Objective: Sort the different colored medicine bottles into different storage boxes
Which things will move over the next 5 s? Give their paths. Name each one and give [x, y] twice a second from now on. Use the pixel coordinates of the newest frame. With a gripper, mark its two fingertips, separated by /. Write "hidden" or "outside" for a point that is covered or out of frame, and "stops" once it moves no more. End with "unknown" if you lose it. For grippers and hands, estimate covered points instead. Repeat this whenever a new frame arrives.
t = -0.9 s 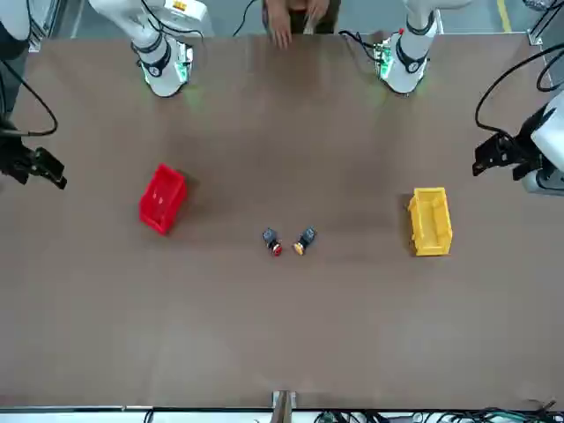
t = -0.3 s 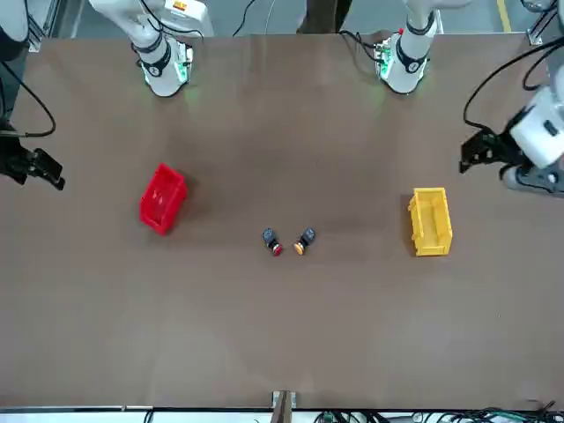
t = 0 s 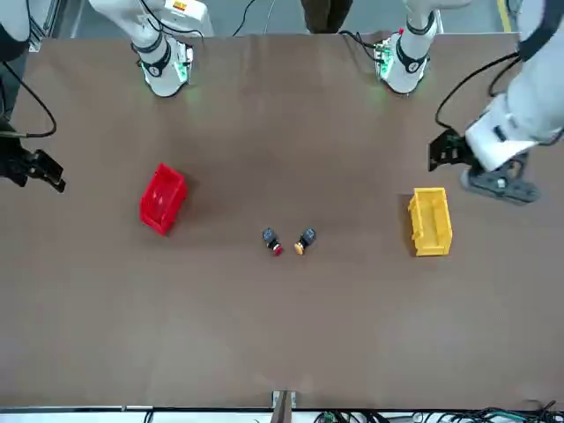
left gripper: [63, 192]/[65, 183] [102, 204]/[105, 196] [119, 218]/[122, 210] [125, 221]/[128, 213] [131, 225]/[134, 216] [137, 228]/[140, 219] [146, 229]/[147, 220] [198, 240]/[201, 230] [243, 244]/[248, 233] [274, 241]/[283, 232] [272, 243]/[283, 235]
right gripper: [430, 171]/[429, 163] [351, 191]/[347, 182] [307, 241]/[301, 234] [308, 242]/[301, 235] [310, 243]/[300, 236] [311, 244]/[300, 236] [312, 246]/[300, 238] [320, 245]/[308, 237] [360, 234]/[349, 227] [420, 218]/[412, 211] [425, 218]/[420, 209]

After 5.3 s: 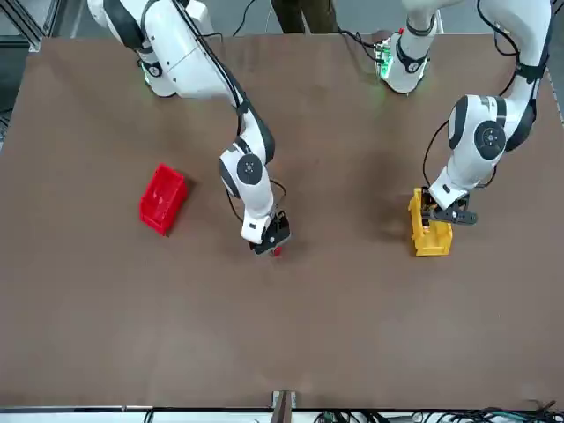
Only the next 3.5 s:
dark bottle with red cap: [272, 241] [271, 245] [242, 266] hidden hidden hidden hidden [165, 192]
left gripper: [271, 244]/[283, 236] [270, 246]/[282, 238] [246, 267]/[254, 258] [205, 241]/[211, 231] [165, 214]/[169, 205] [135, 209]/[137, 200] [112, 219]/[114, 210] [88, 228]/[90, 219]
right gripper: [427, 219]/[425, 208] [425, 218]/[423, 209] [457, 190]/[456, 182] [467, 176]/[466, 167] [476, 162]/[475, 153] [481, 156]/[480, 147] stops

